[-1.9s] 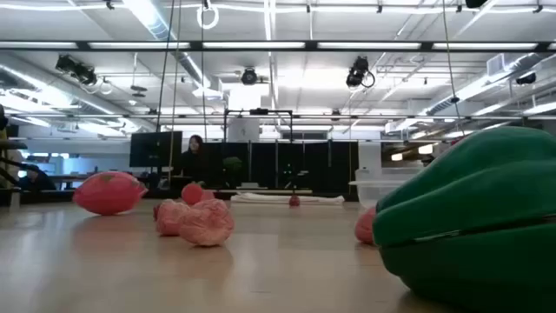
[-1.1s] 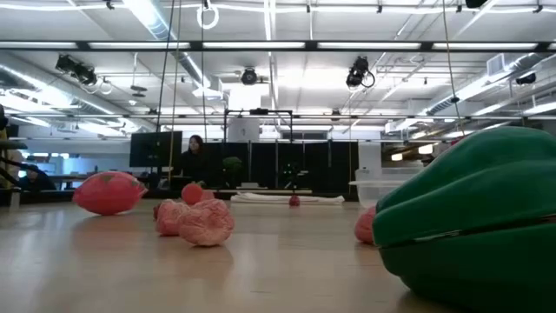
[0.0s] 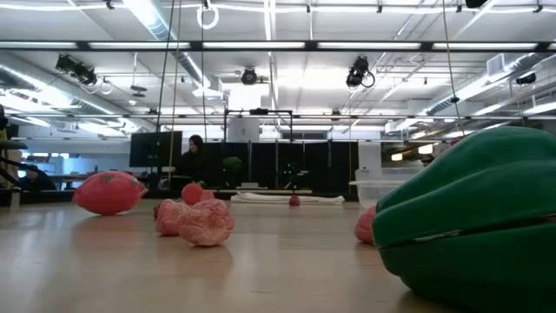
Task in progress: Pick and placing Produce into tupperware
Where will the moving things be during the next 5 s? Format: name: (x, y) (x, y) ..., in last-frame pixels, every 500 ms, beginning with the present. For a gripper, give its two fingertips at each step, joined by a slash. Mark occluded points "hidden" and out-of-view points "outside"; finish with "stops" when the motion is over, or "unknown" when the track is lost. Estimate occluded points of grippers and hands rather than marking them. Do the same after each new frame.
robot's left gripper: outside outside outside outside (184, 35)/(180, 28) (192, 42)/(187, 32) stops
robot's right gripper: outside outside outside (375, 7)/(373, 12) (375, 23)/(372, 32) (460, 118)/(460, 127) (506, 146)/(518, 148) (482, 160)/(496, 163) (459, 177)/(469, 180) (446, 160)/(455, 167) (523, 122)/(537, 136)

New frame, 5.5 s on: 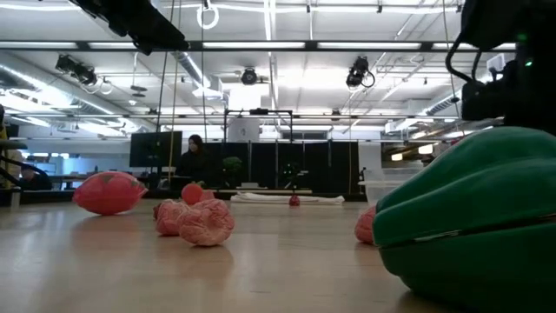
clear plastic container: (407, 190) (407, 190) (407, 190) (407, 190) (391, 190) (381, 190) stops
robot's left gripper: (189, 46)/(185, 39) (189, 46)/(185, 39) (187, 50)/(183, 43) (181, 58)/(177, 53) (181, 59)/(177, 53) (181, 58)/(177, 53) (194, 41)/(190, 40) stops
robot's right gripper: (536, 185)/(554, 183) (538, 202)/outside (513, 190)/(528, 187) (523, 198)/(538, 193) (462, 190)/(482, 190) (479, 190)/(518, 195) (520, 218)/outside (535, 182)/outside (535, 195)/outside (511, 192)/(554, 183) (516, 201)/outside

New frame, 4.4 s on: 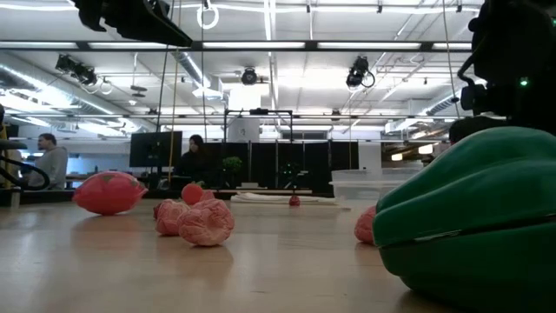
clear plastic container: (381, 190) (381, 190) (381, 190) (381, 190) (375, 190) (370, 190) stops
red toy strawberry: hidden hidden hidden hidden hidden (404, 130) (370, 167) (346, 192) stops
robot's left gripper: (193, 43)/(188, 43) (193, 42)/(188, 42) (193, 42)/(188, 42) (194, 41)/(189, 41) (200, 27)/(196, 27) (200, 28)/(197, 26) (200, 28)/(197, 26) (203, 39)/(201, 38) (214, 104)/(220, 101) (213, 152)/(225, 150) (201, 183)/(215, 182)
robot's right gripper: (510, 192)/(554, 182) (512, 197)/outside (517, 216)/outside (507, 216)/(548, 210) (484, 207)/(514, 208) (416, 153)/(439, 156) (353, 138)/(375, 143) (351, 138)/(371, 141) (340, 129)/(357, 130) (317, 90)/(331, 90) (318, 91)/(331, 90)

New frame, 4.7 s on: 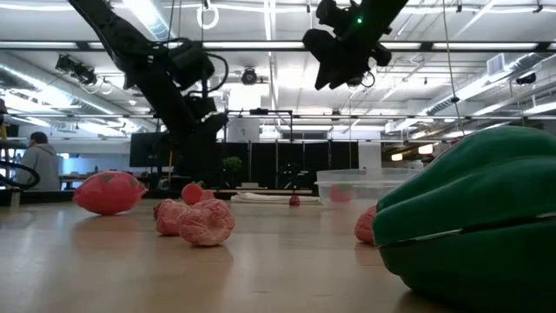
red toy strawberry: (193, 194) (191, 194) (189, 195) (232, 169) (305, 126) (356, 168) (368, 192) (363, 192) stops
robot's left gripper: (207, 167)/(221, 165) (200, 184)/(213, 184) (199, 187)/(206, 187) (244, 158)/(244, 158) (318, 80)/(318, 80) (373, 133)/(376, 132) (317, 141)/(327, 141) (288, 171)/(298, 172) (285, 196)/(296, 199) (286, 196)/(295, 199) (290, 202)/(300, 206)
robot's right gripper: (317, 89)/(330, 89) (319, 92)/(332, 91) (322, 95)/(334, 93) (326, 94)/(337, 90) (373, 70)/(388, 64) (378, 69)/(392, 64) stops

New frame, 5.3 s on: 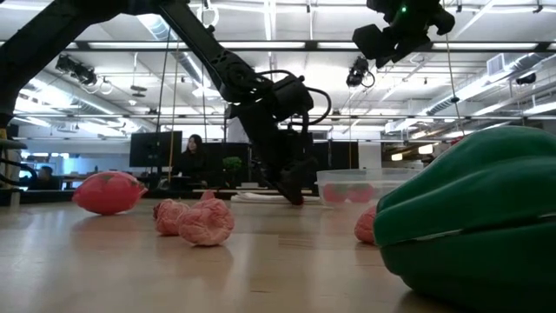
small dark red berry: (297, 200) (301, 194) (336, 132) (364, 143) (357, 181) (351, 204) stops
robot's left gripper: (295, 203)/(301, 205) (303, 195)/(303, 195) (337, 132)/(337, 132) (363, 145)/(366, 145) (333, 138)/(342, 138) (246, 163)/(252, 168) (207, 191)/(210, 195) (198, 157)/(200, 159) (203, 158)/(207, 154) (206, 175)/(211, 172) (202, 192)/(209, 192)

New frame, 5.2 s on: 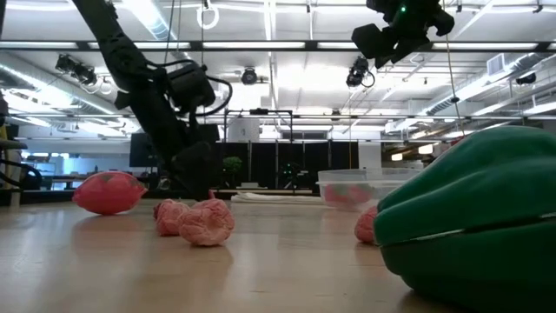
small pink fruit: (209, 197) (213, 194) (269, 127) (335, 167) (361, 200) stops
robot's left gripper: (203, 201)/(210, 202) (210, 203)/(216, 203) (284, 108)/(286, 105) (350, 147)/(354, 145) (367, 161)/(375, 161) (345, 127)/(352, 124) (257, 19)/(261, 14) outside outside outside outside
robot's right gripper: (377, 68)/(392, 63) (377, 68)/(392, 63) (377, 68)/(392, 63) (376, 66)/(391, 61) (376, 66)/(390, 61) (372, 72)/(386, 67) (417, 77)/(433, 75) (406, 17)/(418, 37) outside/(466, 16) outside/(435, 8) outside

